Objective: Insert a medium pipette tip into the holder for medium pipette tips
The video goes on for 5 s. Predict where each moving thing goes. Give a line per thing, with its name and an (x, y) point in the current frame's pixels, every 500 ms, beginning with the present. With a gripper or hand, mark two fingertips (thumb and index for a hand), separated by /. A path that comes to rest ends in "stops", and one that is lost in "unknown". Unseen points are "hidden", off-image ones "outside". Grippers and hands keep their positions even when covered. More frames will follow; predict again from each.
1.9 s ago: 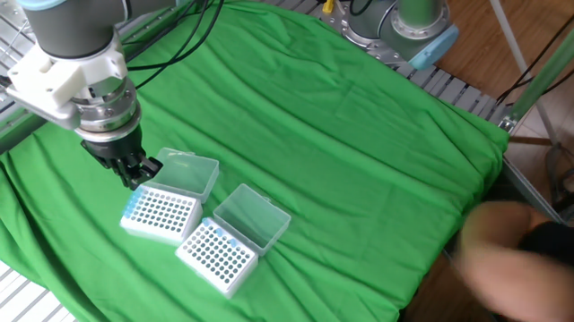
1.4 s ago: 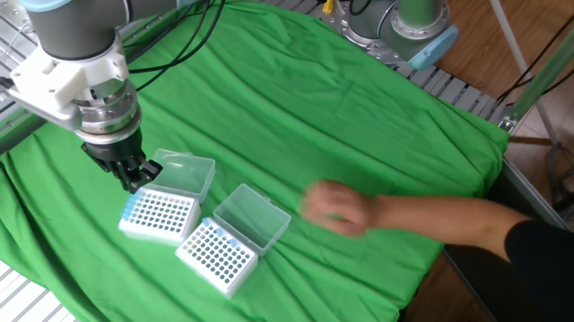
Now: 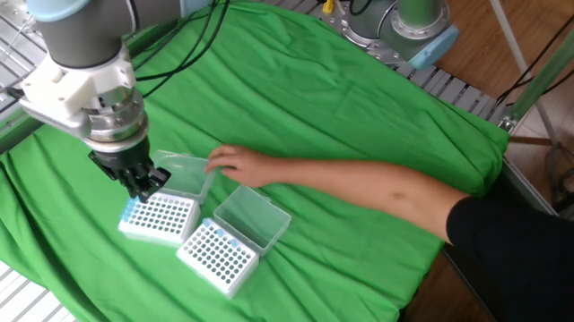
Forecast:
human hand: (222, 171)/(205, 171) (235, 173)/(223, 169) (242, 188)/(233, 183) (243, 194)/(240, 189) (243, 193)/(241, 189) (243, 193)/(240, 189) (243, 193)/(240, 189) (244, 193)/(239, 189) (244, 192)/(233, 184) (241, 193)/(229, 183) (238, 194)/(225, 181)
gripper: (148, 199)/(136, 194) (163, 211)/(152, 205) (185, 222)/(175, 214) (201, 224)/(190, 215) (208, 227)/(196, 218) (212, 228)/(200, 219) (211, 230)/(201, 222) (206, 228)/(204, 227) (205, 223)/(204, 222) (203, 216)/(202, 216) (197, 210)/(196, 210)

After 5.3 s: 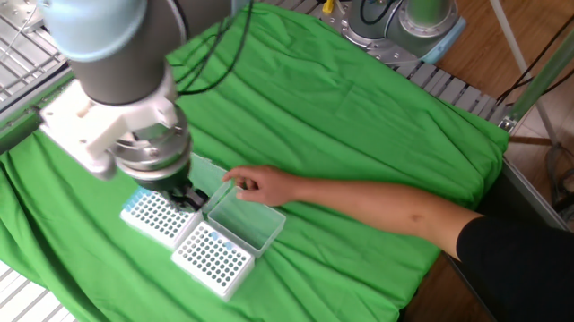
gripper: (183, 204)/(182, 204) (153, 196)/(153, 196) (139, 192)/(139, 192) (136, 190)/(135, 190) (140, 188)/(139, 188) (142, 186)/(142, 185) (143, 187)/(143, 186) (149, 192)/(140, 188) (152, 194)/(141, 189) (156, 196)/(145, 191) (180, 210)/(169, 204)

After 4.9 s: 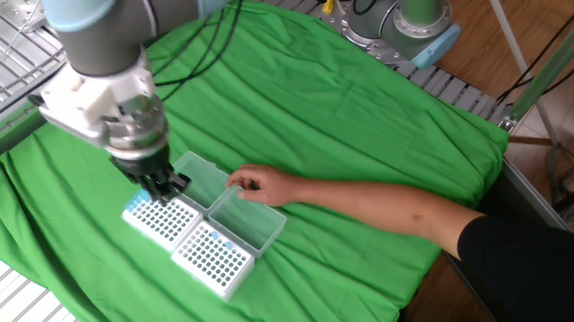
gripper: (169, 204)/(159, 198) (198, 220)/(187, 212) (216, 228)/(204, 219) (221, 234)/(209, 225) (222, 238)/(210, 229) (220, 240)/(210, 232) (213, 235)/(213, 235) (212, 229)/(212, 229) (205, 223)/(205, 223) (183, 214)/(183, 214) (150, 204)/(150, 204)

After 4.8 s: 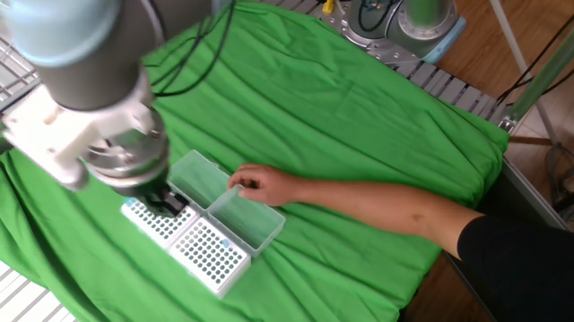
blue pipette tip: hidden hidden (131, 203) (133, 199) (135, 195) (137, 193) stops
gripper: (162, 208)/(161, 207) (141, 200)/(140, 199) (132, 195)/(131, 195) (130, 189)/(130, 189) (132, 188)/(131, 187) (135, 186)/(135, 186) (138, 187)/(137, 187) (145, 192)/(135, 188) (148, 193)/(136, 189) (158, 200)/(147, 195) (186, 220)/(176, 213)

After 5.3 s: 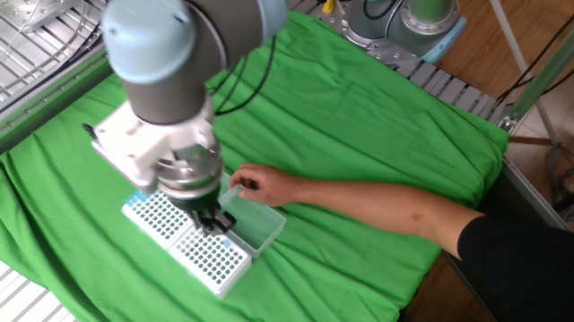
blue pipette tip: (145, 191) (145, 191) (145, 191) (145, 191) (145, 191) (145, 190) (144, 186) hidden hidden (152, 181) (156, 183)
human hand: (239, 194)/(229, 188) (239, 194)/(229, 188) (239, 194)/(229, 188) (239, 194)/(229, 188) (239, 194)/(229, 188) (239, 194)/(229, 188) (239, 193)/(229, 187) (239, 192)/(229, 187) (241, 193)/(231, 188) (243, 193)/(232, 190) (247, 199)/(238, 195)
gripper: (210, 232)/(200, 223) (227, 242)/(216, 231) (234, 247)/(223, 237) (233, 250)/(223, 240) (227, 247)/(225, 246) (224, 241)/(224, 240) (219, 234)/(218, 234) (209, 231)/(209, 230) (176, 218)/(175, 217) (139, 205)/(139, 205) (122, 195)/(122, 195)

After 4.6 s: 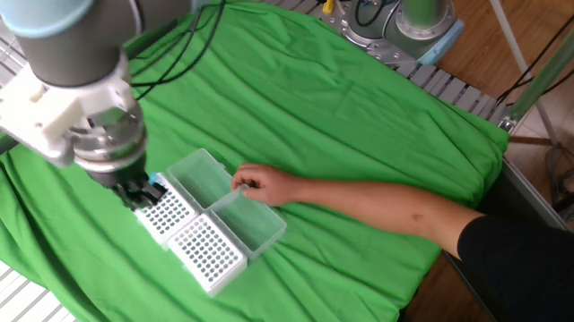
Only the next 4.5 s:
gripper: (139, 205)/(139, 205) (122, 195)/(122, 195) (126, 191)/(126, 191) (134, 189)/(133, 189) (135, 189)/(134, 189) (135, 190)/(135, 190) (137, 194)/(134, 192) (150, 200)/(132, 193) (148, 195)/(135, 190) (143, 187)/(136, 183)

